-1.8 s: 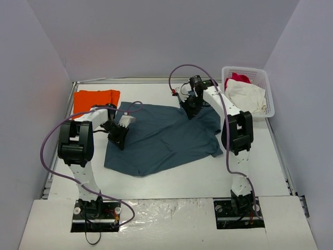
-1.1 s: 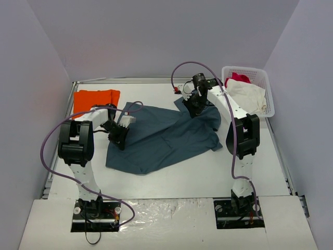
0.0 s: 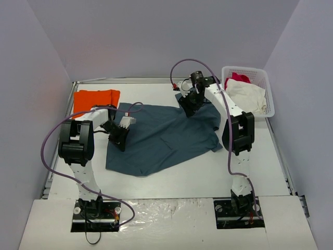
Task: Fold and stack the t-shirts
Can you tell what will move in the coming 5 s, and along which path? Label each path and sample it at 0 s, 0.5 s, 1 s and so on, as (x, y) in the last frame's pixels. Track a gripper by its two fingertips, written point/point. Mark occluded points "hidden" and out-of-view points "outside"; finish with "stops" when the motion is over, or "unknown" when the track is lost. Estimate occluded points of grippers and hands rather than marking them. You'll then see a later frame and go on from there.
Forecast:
left gripper: (122, 151)/(124, 151) (123, 152)/(125, 152) (123, 154)/(125, 154) (123, 154)/(125, 154) (123, 155)/(125, 155) (115, 156)/(117, 156) (112, 167)/(114, 167) (115, 166)/(117, 166) stops
right gripper: (187, 117)/(193, 115) (186, 122)/(189, 121) (185, 125)/(187, 124) (189, 116)/(191, 115) (201, 126)/(204, 125) (215, 139)/(218, 140) (216, 142)/(219, 143) (217, 143)/(220, 144) (217, 144)/(220, 145) stops

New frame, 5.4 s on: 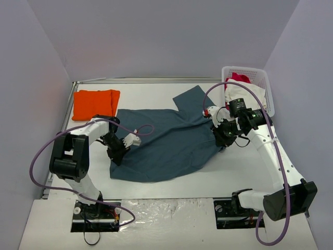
dark teal t-shirt: (166, 139) (167, 136) (167, 135) (167, 135) (167, 135) (167, 135) (167, 135) (168, 124) (171, 103) (183, 116) (179, 140)
left gripper: (118, 166)/(120, 166) (112, 156)/(114, 156) (110, 157)/(112, 156) (111, 156)/(114, 156) (112, 165)/(114, 165) (116, 168)/(118, 168) (118, 166)/(120, 165) (107, 129)/(109, 128) (98, 89)/(101, 87) (81, 114)/(83, 111) (90, 113)/(92, 111)
right gripper: (216, 146)/(220, 146) (217, 144)/(220, 145) (217, 142)/(220, 143) (216, 141)/(219, 142) (216, 141)/(219, 142) (216, 142)/(219, 143) (216, 142)/(219, 143) (217, 117)/(220, 118) (223, 72)/(225, 75) (251, 93)/(252, 96) (242, 87)/(244, 90)

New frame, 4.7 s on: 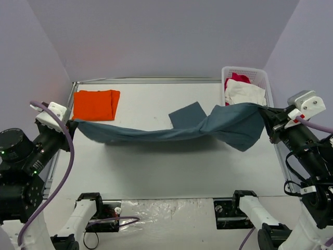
dark teal t-shirt: (188, 128) (174, 146) (171, 103) (168, 95) (170, 124) (170, 133) (170, 133) (170, 133) (170, 133) (172, 132) (185, 124)
left gripper: (75, 125)/(77, 122) (97, 108)/(99, 106) (99, 79)/(102, 77) (90, 99)/(95, 93) (96, 142)/(105, 129) (107, 141)/(113, 136) (112, 134)/(116, 134) (102, 121)/(106, 121) (98, 114)/(100, 113) stops
right gripper: (260, 109)/(261, 112) (234, 76)/(237, 79) (232, 53)/(234, 56) (243, 70)/(248, 77) (240, 110)/(248, 123) (218, 109)/(224, 115) (194, 104)/(197, 104) (185, 102)/(188, 103) (185, 101)/(188, 103) (186, 101)/(189, 103) (197, 98)/(200, 100)

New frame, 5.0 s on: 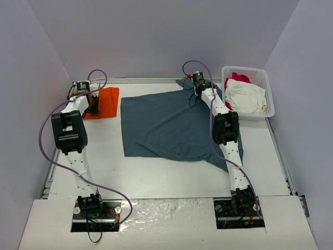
dark teal t-shirt: (186, 124) (186, 124) (186, 124) (186, 124) (186, 124) (186, 124) (185, 124) (182, 123) (178, 122) stops
left gripper: (95, 113)/(98, 113) (95, 113)/(99, 111) (100, 119)/(106, 115) (125, 151)/(139, 139) (131, 149)/(145, 137) (133, 147)/(143, 139) (129, 142)/(132, 140) (118, 141)/(121, 140) (113, 144)/(116, 143) stops
right gripper: (197, 98)/(200, 99) (192, 89)/(201, 99) (194, 89)/(207, 107) (224, 128)/(236, 147) (229, 138)/(240, 145) (227, 140)/(238, 146) (226, 139)/(237, 144) (223, 139)/(234, 146) (214, 151)/(229, 168) (206, 160)/(224, 177) (211, 169)/(222, 178)

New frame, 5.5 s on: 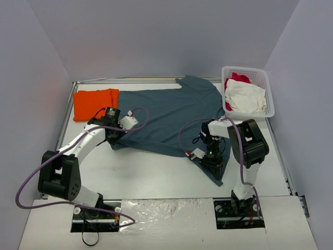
dark teal t-shirt: (178, 122) (178, 121) (178, 118) (176, 117) (176, 115) stops
left gripper: (111, 145)/(114, 144) (112, 147)/(114, 146) (111, 151)/(113, 150) (111, 148)/(113, 147) (114, 136)/(116, 135) (115, 132)/(117, 131) (118, 136)/(131, 125) (113, 144)/(128, 130) (113, 152)/(131, 141) (114, 150)/(119, 148) (114, 149)/(117, 148)
right gripper: (216, 178)/(220, 179) (217, 163)/(220, 163) (224, 141)/(227, 141) (221, 124)/(224, 124) (212, 113)/(214, 113) (208, 114)/(211, 114) (198, 99)/(208, 106) (202, 103)/(215, 116) (210, 112)/(225, 126) (212, 114)/(226, 128) (214, 121)/(229, 137)

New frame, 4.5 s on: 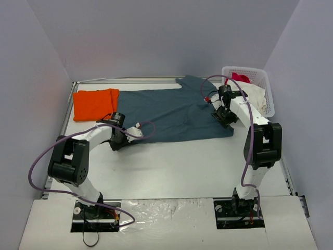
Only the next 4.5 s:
dark teal t-shirt: (175, 113) (175, 113) (175, 113) (179, 117) (177, 131) (176, 148) stops
left gripper: (114, 151)/(119, 148) (114, 149)/(117, 148) (114, 149)/(117, 148) (112, 151)/(114, 150) (95, 162)/(98, 161) (92, 178)/(113, 172) (104, 162)/(124, 151) (115, 125)/(124, 108) (115, 123)/(120, 122) (116, 123)/(123, 124)
right gripper: (212, 114)/(226, 128) (214, 121)/(229, 137) (227, 133)/(232, 136) (236, 140)/(238, 140) (241, 147)/(243, 147) (227, 144)/(244, 161) (228, 113)/(241, 130) (207, 80)/(211, 99) (195, 82)/(201, 100) (196, 85)/(202, 103)

